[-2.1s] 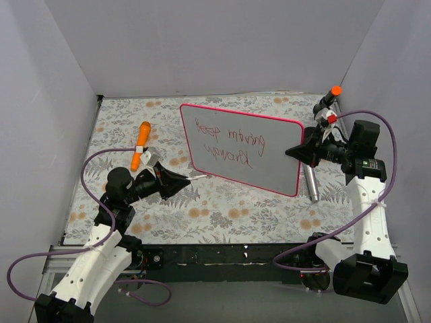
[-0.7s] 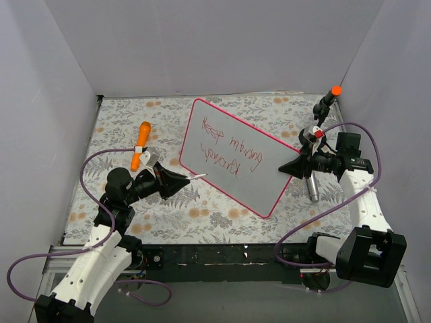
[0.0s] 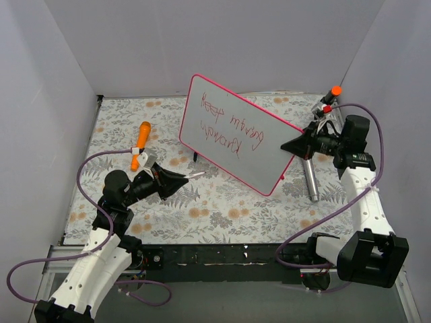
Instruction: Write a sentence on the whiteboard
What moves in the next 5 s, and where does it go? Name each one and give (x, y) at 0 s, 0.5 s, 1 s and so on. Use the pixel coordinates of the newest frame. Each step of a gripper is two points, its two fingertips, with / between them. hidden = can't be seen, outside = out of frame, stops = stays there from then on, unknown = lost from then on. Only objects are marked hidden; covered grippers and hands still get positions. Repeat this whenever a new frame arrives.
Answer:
pink-framed whiteboard: (238, 135) (232, 115) (226, 108) (224, 117) (220, 115) (220, 111) stops
robot's right gripper: (280, 144)/(280, 144) (280, 123)/(280, 123) (271, 107)/(271, 107) (266, 110)/(266, 110) (263, 110)/(263, 110) (263, 98)/(263, 98) (263, 105)/(263, 105) stops

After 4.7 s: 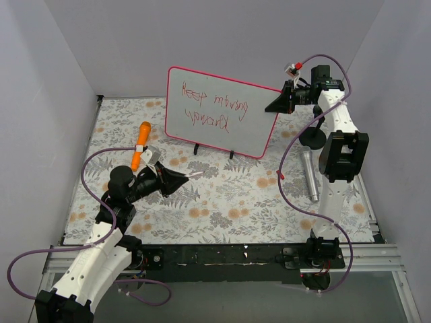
pink-framed whiteboard: (221, 111) (223, 111) (225, 112) (226, 115) (226, 115) (229, 114) (231, 113) (229, 116) stops
robot's right gripper: (264, 109)/(264, 109) (263, 109)/(263, 108) (263, 109)/(263, 106) (262, 113)/(264, 109) (263, 113)/(264, 111) (271, 104)/(272, 102) (274, 117)/(274, 115) (272, 118)/(273, 116) (270, 118)/(272, 114) (270, 123)/(272, 117) (271, 125)/(274, 117)

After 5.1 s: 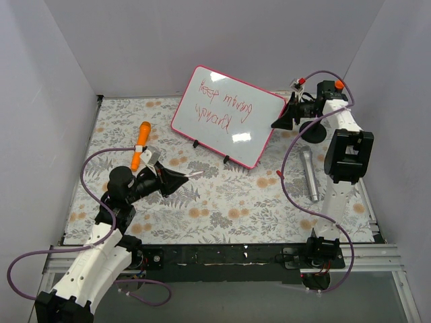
white marker pen: (187, 176) (187, 176) (186, 176) (184, 175) (183, 174) (185, 175) (202, 179) (236, 187) (247, 182) (249, 180) (213, 172)
red marker cap: (280, 175) (280, 175) (280, 175) (280, 175) (280, 175) (280, 175) (278, 174) (274, 169) (275, 167) (277, 171) (282, 187)
robot's left gripper: (186, 176)/(188, 177) (186, 176)/(187, 177) (185, 176)/(187, 177) (183, 174)/(184, 176) (182, 174)/(184, 175) (182, 174)/(184, 175) (191, 176)/(192, 176) (238, 187)/(240, 187) (249, 181)/(251, 181) (255, 181)/(257, 181) (210, 168)/(213, 169)
robot's right gripper: (272, 125)/(274, 117) (275, 134)/(279, 126) (283, 163)/(291, 151) (271, 176)/(282, 165) (272, 178)/(283, 170) (277, 175)/(279, 173) (278, 172)/(279, 172) (273, 167)/(273, 168) (276, 164)/(276, 164) (278, 165)/(278, 165) (283, 190)/(284, 190)

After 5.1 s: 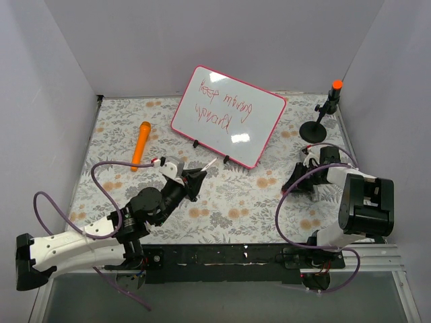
white marker pen: (203, 170) (186, 177) (183, 179) (181, 178) (181, 177) (182, 178) (184, 179) (190, 184) (223, 216) (235, 213) (239, 213)
red marker cap: (283, 190) (283, 190) (283, 190) (283, 190) hidden hidden hidden hidden (267, 199) (264, 208) (262, 208)
robot's left gripper: (203, 169)/(206, 170) (186, 176)/(188, 178) (183, 178)/(186, 179) (180, 177)/(183, 178) (180, 176)/(183, 178) (180, 176)/(183, 178) (183, 178)/(186, 179) (190, 183)/(193, 184) (225, 216)/(227, 217) (236, 212)/(237, 213) (239, 211)/(240, 212)
robot's right gripper: (283, 189)/(285, 189) (286, 175)/(295, 172) (285, 191)/(278, 176) (288, 192)/(279, 182) (285, 194)/(278, 186) (283, 194)/(280, 190) (278, 195)/(275, 190) (275, 197)/(273, 194) (268, 198)/(268, 198) (263, 207)/(263, 207) (260, 207)/(260, 207)

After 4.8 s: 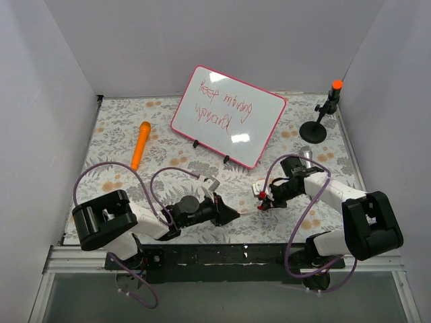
robot's left gripper: (238, 212)/(239, 213) (238, 210)/(240, 211) (240, 210)/(241, 211) (240, 209)/(242, 210) (240, 209)/(241, 210) (240, 211)/(242, 212) (240, 210)/(242, 211) (239, 209)/(240, 210) (239, 210)/(241, 211) (241, 211)/(242, 212) (247, 209)/(248, 210)

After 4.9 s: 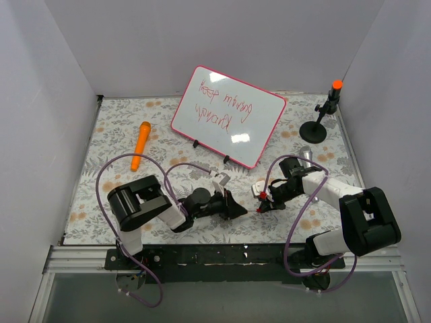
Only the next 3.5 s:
white marker pen: (244, 211) (251, 208) (255, 206) (250, 205) (246, 205) (244, 202) stops
red marker cap: (261, 210) (265, 207) (269, 205) (264, 204) (261, 205) (259, 201) stops
robot's left gripper: (246, 209)/(247, 210) (253, 207)/(255, 208) (258, 205)/(259, 206) (258, 204)/(260, 206) (242, 199)/(253, 205) (213, 174)/(230, 184) (159, 133)/(184, 136) (156, 135)/(180, 139)
robot's right gripper: (259, 210)/(259, 210) (263, 207)/(263, 207) (267, 205)/(267, 205) (267, 204)/(267, 204) (256, 206)/(256, 206) (262, 204)/(260, 193) (285, 158)/(298, 137) (310, 135)/(337, 128)

